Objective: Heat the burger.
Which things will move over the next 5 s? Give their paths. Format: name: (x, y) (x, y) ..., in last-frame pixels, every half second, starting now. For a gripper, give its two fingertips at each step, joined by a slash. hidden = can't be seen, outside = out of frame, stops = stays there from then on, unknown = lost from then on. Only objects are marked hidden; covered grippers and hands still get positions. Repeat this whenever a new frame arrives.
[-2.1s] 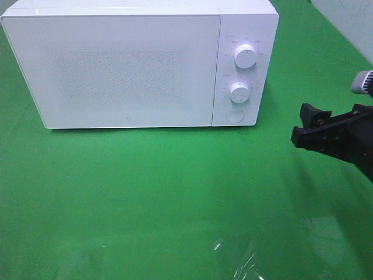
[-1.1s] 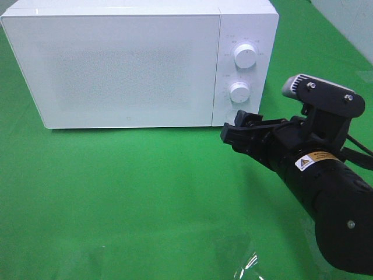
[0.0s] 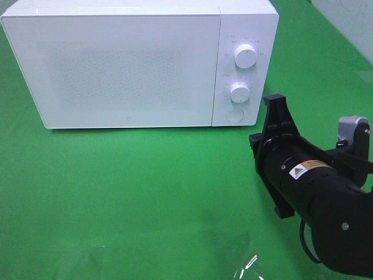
white microwave door: (118, 72) (118, 72) (118, 72) (118, 72) (118, 72) (118, 75) (116, 81) (113, 89) (82, 118) (57, 129) (57, 129)
right gripper: (251, 141)/(251, 136) (244, 137)/(243, 132) (238, 127)/(238, 123) (234, 119)/(234, 115) (234, 117)/(234, 113) (234, 117)/(234, 112) (234, 116)/(234, 112) (233, 116)/(233, 112) (233, 116)/(233, 112) (233, 116)/(233, 112) (232, 122)/(232, 118)

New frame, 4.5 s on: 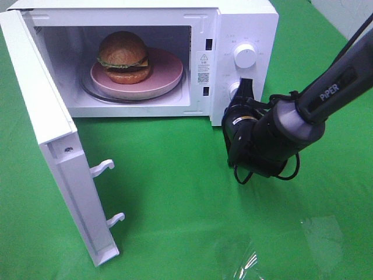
right gripper: (233, 116)/(233, 112) (232, 121)/(232, 117) (228, 125)/(229, 122) (232, 133)/(234, 129) (248, 144)/(251, 142) (263, 156)/(267, 154) (265, 166)/(269, 163) (249, 161)/(254, 159) (238, 152)/(244, 149) (216, 134)/(219, 120) (189, 123)/(188, 98)

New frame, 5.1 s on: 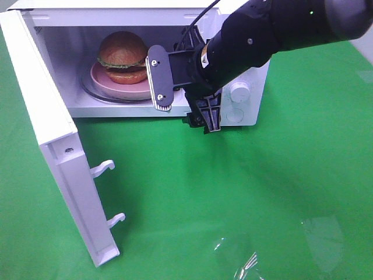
pink plate: (137, 73) (137, 73) (137, 73) (140, 73) (143, 73) (142, 78) (141, 79) (139, 82) (142, 88) (148, 96) (174, 108)
burger: (124, 58) (124, 58) (124, 58) (127, 56) (131, 54) (133, 58) (133, 60) (127, 61) (128, 66) (135, 73) (160, 82)
right gripper: (183, 121)/(182, 93) (168, 118)/(168, 87) (154, 114)/(154, 80) (148, 107)/(148, 83) (144, 98)/(145, 87) (141, 99)/(142, 93) (145, 101)/(145, 95) (153, 103)/(154, 97) (165, 108)/(165, 102) (177, 114)/(177, 108) (209, 127)/(209, 120)

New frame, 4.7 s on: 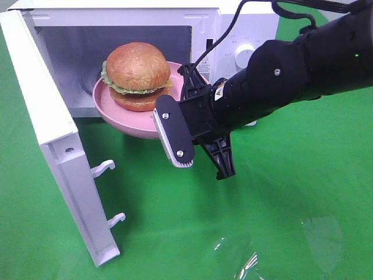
pink plate: (151, 100) (189, 114) (227, 127) (279, 139) (338, 138) (372, 142) (372, 180) (372, 218) (372, 226) (372, 215) (372, 210)
burger: (137, 76) (175, 86) (213, 96) (265, 105) (329, 108) (372, 105) hidden hidden hidden hidden hidden
right gripper: (182, 117)/(182, 111) (227, 133)/(227, 127) (272, 150)/(273, 143) (331, 163)/(332, 156) (367, 162)/(367, 155) (372, 162)/(372, 155) (370, 192)/(371, 185) (367, 222)/(370, 214) (346, 232)/(360, 223) (315, 214)/(337, 207) (307, 199)/(333, 186)

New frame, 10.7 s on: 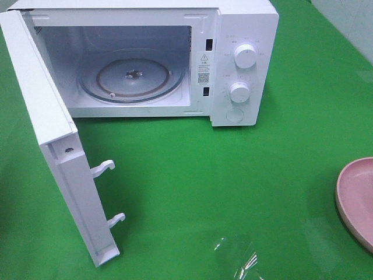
white microwave door: (57, 129) (57, 129) (77, 120) (99, 101) (115, 81) (118, 74) stops
left gripper: outside outside (31, 101)/(34, 103) (79, 94)/(84, 96) (124, 72)/(129, 74) (163, 67)/(167, 69) (182, 69)/(187, 71) (174, 76)/(181, 78) (163, 119)/(174, 148) (61, 123)/(73, 165) outside

